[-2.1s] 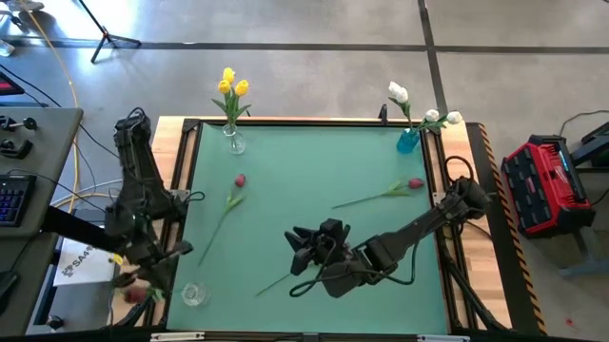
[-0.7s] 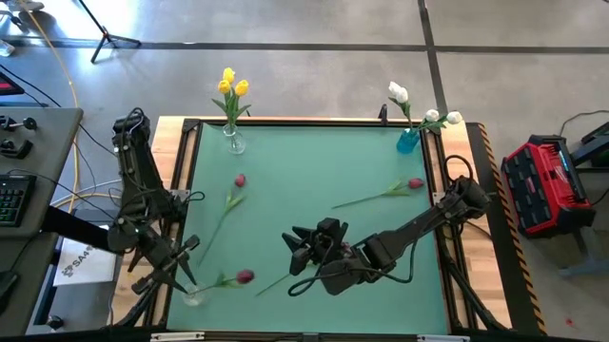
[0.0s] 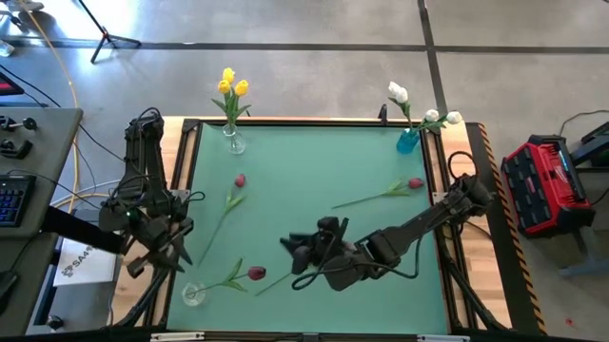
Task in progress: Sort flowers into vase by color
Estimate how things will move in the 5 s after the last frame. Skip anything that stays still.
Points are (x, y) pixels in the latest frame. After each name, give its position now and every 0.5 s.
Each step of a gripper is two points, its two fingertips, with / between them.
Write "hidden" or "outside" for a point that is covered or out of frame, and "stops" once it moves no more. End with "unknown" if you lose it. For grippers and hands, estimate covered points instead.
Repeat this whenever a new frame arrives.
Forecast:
red tulip: (230, 279) (229, 280) (230, 282) (229, 282) (225, 280) (215, 272) (213, 267) stops
robot's left gripper: (190, 266)/(184, 272) (196, 244)/(191, 249) (200, 234)/(195, 240) (200, 241)/(195, 247) (202, 238)/(198, 244) (203, 228)/(200, 235) (205, 209)/(204, 215) (207, 199)/(206, 205) (201, 209)/(198, 214) (231, 207)/(231, 211) (230, 204)/(232, 206)
robot's right gripper: (282, 240)/(290, 236) (260, 262)/(264, 259) (245, 243)/(250, 239) (284, 274)/(288, 268) (256, 281)/(258, 274) (232, 276)/(232, 270) (219, 259)/(218, 253) (211, 237)/(212, 230) (264, 190)/(268, 184) (339, 165)/(345, 160) (354, 165)/(360, 160)

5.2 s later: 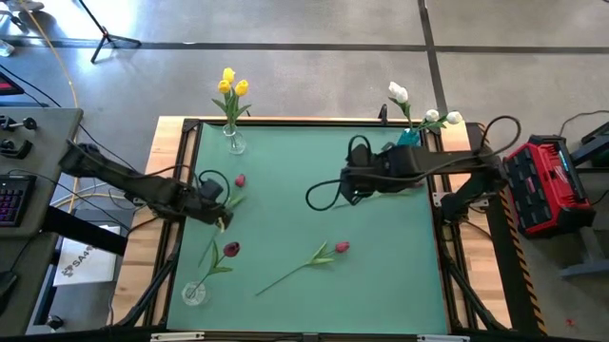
red tulip: (226, 211) (226, 211) (226, 211) (226, 211) (230, 212) (238, 209) (251, 204) (213, 195) (196, 233) (180, 265) (160, 280)
robot's left gripper: (224, 207)/(228, 210) (216, 212)/(225, 218) (215, 216)/(223, 221) (218, 217)/(223, 219) (224, 215)/(225, 215) (234, 214)/(234, 214) (246, 217)/(246, 217) (219, 208)/(219, 208) (210, 233)/(210, 233) (183, 271)/(183, 271) (165, 284)/(165, 284)
robot's right gripper: (357, 172)/(363, 167) (348, 190)/(354, 184) (344, 203)/(351, 198) (337, 207)/(344, 203) (327, 212)/(334, 208) (322, 214)/(329, 211) (322, 212)/(329, 208) (307, 225)/(314, 221) stops

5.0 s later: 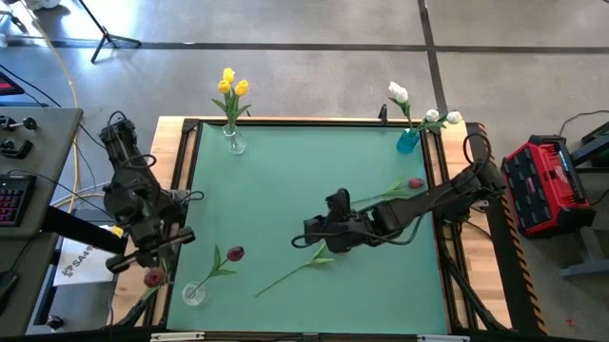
red tulip: (160, 280) (155, 292) (152, 313) (171, 315) (196, 317) (215, 318) stops
robot's left gripper: (165, 284)/(165, 284) (166, 292)/(166, 292) (163, 311)/(163, 311) (178, 313)/(178, 313) (196, 300)/(194, 302) (195, 288)/(190, 295) (194, 246)/(189, 252) (197, 227)/(193, 233) (198, 231)/(194, 237) (194, 252)/(190, 257) (196, 253)/(192, 257)
robot's right gripper: (305, 221)/(312, 220) (311, 233)/(317, 232) (308, 252)/(314, 252) (306, 258)/(312, 258) (304, 257)/(310, 257) (301, 262)/(307, 261) (259, 289)/(261, 284) (222, 307)/(222, 305) (225, 306)/(225, 304) (223, 323)/(223, 322) (226, 338)/(226, 336)

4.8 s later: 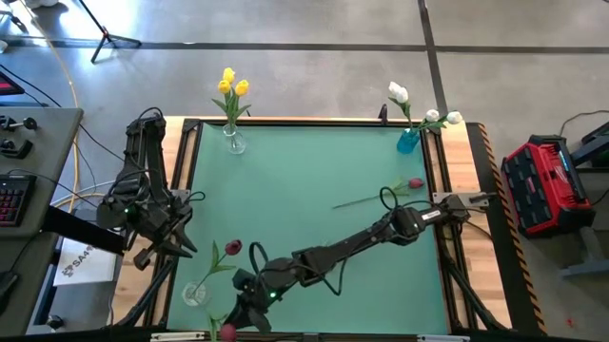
robot's left gripper: (196, 252)/(193, 257) (196, 253)/(192, 257) (195, 254)/(192, 258) (200, 251)/(198, 254) (196, 236)/(195, 238) (195, 213)/(195, 213) (200, 207)/(200, 207) (200, 207)/(200, 207) (199, 240)/(199, 240) (199, 242)/(199, 242) (181, 257)/(181, 257)
robot's right gripper: (224, 333)/(223, 332) (213, 322)/(213, 321) (207, 303)/(207, 303) (208, 286)/(207, 284) (239, 245)/(240, 243) (265, 241)/(265, 241) (229, 254)/(229, 254) (237, 239)/(237, 239) (245, 266)/(245, 266) (231, 263)/(231, 263) (275, 272)/(275, 272)

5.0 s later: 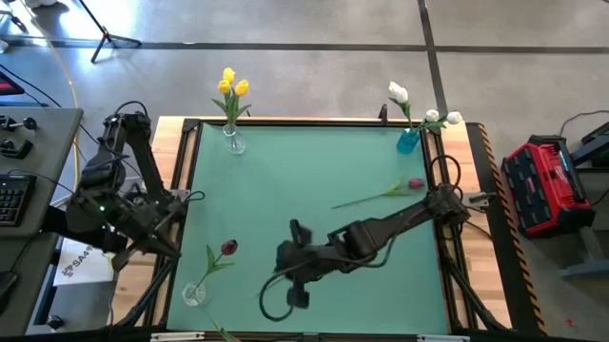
robot's left gripper: (181, 257)/(181, 257) (184, 229)/(184, 229) (207, 226)/(207, 226) (214, 212)/(214, 212) (214, 182)/(214, 182) (229, 164)/(231, 168) (261, 164)/(267, 170) (257, 150)/(262, 156) (258, 151)/(263, 157) (262, 160)/(266, 167) (257, 170)/(262, 176)
robot's right gripper: (275, 272)/(275, 272) (326, 252)/(326, 252) (345, 253)/(347, 251) (325, 247)/(327, 246) (343, 217)/(346, 211) (345, 185)/(347, 175) (345, 187)/(346, 180) (359, 173)/(362, 166) (375, 174)/(379, 167) (375, 198)/(378, 192) (378, 199)/(379, 192)

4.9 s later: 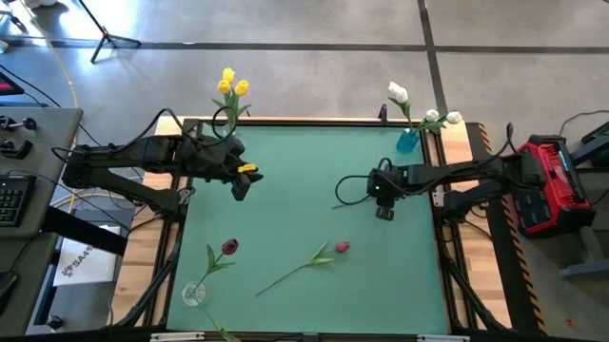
red tulip: (386, 193) (386, 193) (376, 199) (337, 199) (315, 203) (309, 203) (309, 202) (310, 182) (303, 163) (305, 149) (309, 145)
robot's left gripper: (257, 169)/(262, 175) (257, 169)/(261, 175) (258, 170)/(262, 177) (272, 165)/(274, 175) (298, 173)/(297, 183) (299, 176)/(298, 185) (305, 178)/(304, 185) (292, 178)/(292, 179) (293, 171)/(293, 172) (297, 162)/(297, 162) (301, 166)/(301, 166)
robot's right gripper: (377, 199)/(379, 192) (378, 200)/(379, 195) (364, 198)/(364, 198) (325, 187)/(325, 187) (305, 194)/(305, 194) (300, 187)/(300, 187) (300, 190)/(300, 190) (297, 171)/(298, 171) (339, 143)/(342, 137) (313, 167)/(317, 161) (305, 159)/(308, 153)

